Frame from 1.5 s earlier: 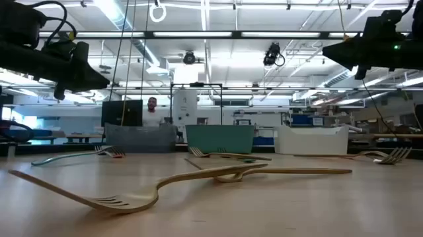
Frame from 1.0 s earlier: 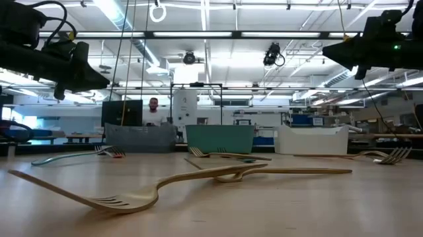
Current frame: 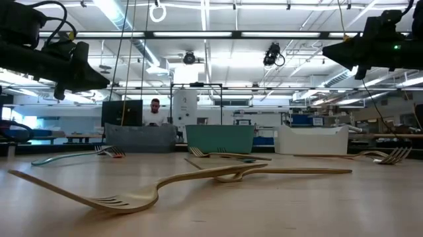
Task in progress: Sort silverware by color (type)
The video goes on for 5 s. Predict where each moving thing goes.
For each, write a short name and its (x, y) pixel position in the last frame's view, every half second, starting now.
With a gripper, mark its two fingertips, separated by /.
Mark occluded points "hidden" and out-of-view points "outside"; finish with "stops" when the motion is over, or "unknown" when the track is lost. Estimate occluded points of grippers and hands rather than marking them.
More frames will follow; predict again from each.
robot's left gripper: (107, 86)/(110, 83) (107, 86)/(110, 83) (107, 86)/(110, 83) (107, 85)/(110, 81) (107, 85)/(110, 80) (108, 85)/(110, 80) (107, 82)/(110, 77) (107, 54)/(109, 49) (111, 51)/(115, 48) (113, 64)/(117, 61) (114, 65)/(117, 62)
robot's right gripper: (323, 50)/(323, 54) (323, 50)/(323, 54) (323, 50)/(323, 54) (323, 50)/(323, 54) (333, 39)/(333, 44) (334, 41)/(335, 45) (334, 41)/(335, 45) (340, 23)/(342, 28) (315, 45)/(319, 47) (319, 79)/(323, 80) (314, 101)/(319, 103)

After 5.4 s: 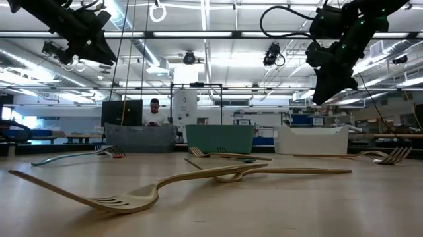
gold fork: (346, 155) (346, 155) (346, 155) (346, 155) (346, 155) (344, 156) (334, 149) (310, 129) (281, 102) (285, 100) (299, 119)
robot's left gripper: (114, 65)/(117, 62) (114, 65)/(117, 62) (114, 65)/(117, 62) (114, 65)/(117, 62) (114, 65)/(117, 62) (114, 65)/(117, 62) (114, 65)/(117, 62) (115, 63)/(119, 60) (125, 61)/(128, 58) (142, 73)/(146, 70) (151, 70)/(155, 68)
robot's right gripper: (314, 101)/(317, 104) (313, 101)/(317, 103) (323, 108)/(330, 111) (326, 125)/(334, 128) (327, 150)/(335, 149) (332, 162)/(336, 161) (324, 153)/(325, 153) (280, 122)/(281, 123) (266, 90)/(266, 91) (283, 95)/(283, 95) (296, 119)/(297, 119)

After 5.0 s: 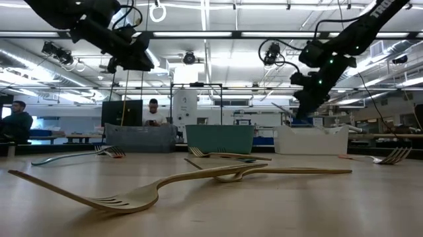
blue-handled fork: (79, 155) (79, 155) (79, 155) (79, 155) (79, 155) (87, 150) (97, 144) (127, 110) (147, 89) (149, 107) hidden
robot's left gripper: (151, 70)/(155, 68) (147, 70)/(151, 68) (140, 81)/(143, 78) (107, 104)/(114, 101) (88, 127)/(95, 125) (95, 152)/(103, 150) (93, 157)/(95, 157) (141, 109)/(142, 109) (148, 86)/(148, 86) (149, 114)/(149, 114) (150, 122)/(151, 123)
robot's right gripper: (296, 119)/(297, 119) (301, 122)/(304, 121) (288, 83)/(292, 83) stops

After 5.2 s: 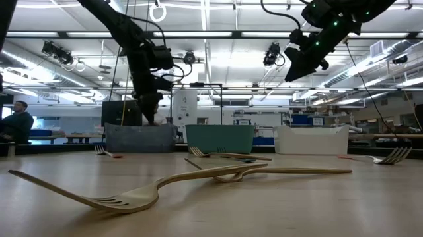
gold fork: (266, 171) (266, 171) (266, 171) (266, 171) (266, 171) (266, 171) (266, 171) (266, 171) (267, 171) (269, 172) (282, 173)
robot's left gripper: (151, 120)/(153, 121) (171, 84)/(172, 85) (177, 79)/(178, 79) (174, 82)/(175, 82) (182, 77)/(184, 75) (186, 58)/(189, 53) (180, 60)/(186, 52) (201, 95)/(211, 83) (181, 137)/(192, 126) (174, 180)/(186, 174) (158, 210)/(163, 210)
robot's right gripper: (285, 79)/(289, 80) (314, 89)/(319, 91) (342, 107)/(349, 108) (323, 108)/(326, 111) (340, 117)/(344, 117) (336, 118)/(338, 118) (328, 117)/(329, 117) stops

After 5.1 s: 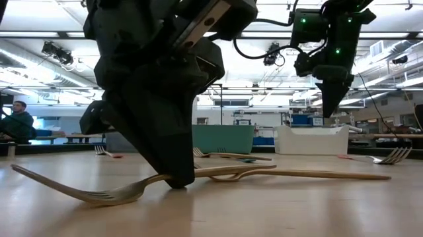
gold fork: (141, 185) (161, 99) (196, 71) (231, 58) (239, 51) (239, 50) (239, 49) (239, 49) (239, 48) (243, 53) (266, 78)
robot's left gripper: (164, 210)/(166, 210) (193, 94)/(194, 92) (204, 76)/(205, 75) (236, 62)/(236, 61) (243, 47)/(244, 47) (241, 49)/(242, 49) (241, 49)/(242, 48) (241, 49)/(241, 48) (242, 48)/(242, 48) (240, 51)/(241, 49) (227, 63)/(229, 60)
robot's right gripper: (326, 117)/(327, 117) (320, 113)/(320, 115) (270, 31)/(268, 37) (253, 42)/(254, 47) (248, 33)/(249, 38) (241, 38)/(242, 42) (245, 39)/(246, 43) (244, 40)/(246, 43) (242, 38)/(244, 43) (244, 40)/(244, 41) (265, 74)/(266, 75)

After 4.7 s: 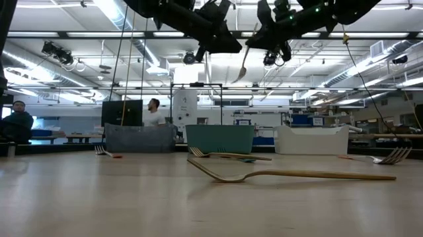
gold fork: (245, 57) (280, 92) (307, 111) hidden hidden hidden hidden hidden hidden hidden hidden
red-handled fork: (377, 158) (377, 158) (377, 158) (377, 158) (377, 158) (377, 158) (377, 158) (377, 158) (382, 159) (307, 122) (244, 68)
robot's left gripper: (239, 51)/(241, 48) (220, 68)/(223, 66) (213, 74)/(216, 71) (191, 82)/(194, 80) (170, 85)/(172, 84) (175, 83)/(177, 81) (179, 81)/(181, 79) (180, 80)/(182, 78) (183, 78)/(185, 77) (185, 78)/(187, 76) (188, 73)/(191, 71)
robot's right gripper: (248, 45)/(249, 46) (274, 83)/(275, 83) (297, 106)/(298, 106) (299, 99)/(303, 98) (301, 68)/(304, 74) (327, 86)/(336, 91) (343, 121)/(354, 122) (356, 144)/(368, 144) (367, 164)/(372, 164) (293, 117)/(294, 118) (242, 64)/(242, 65)

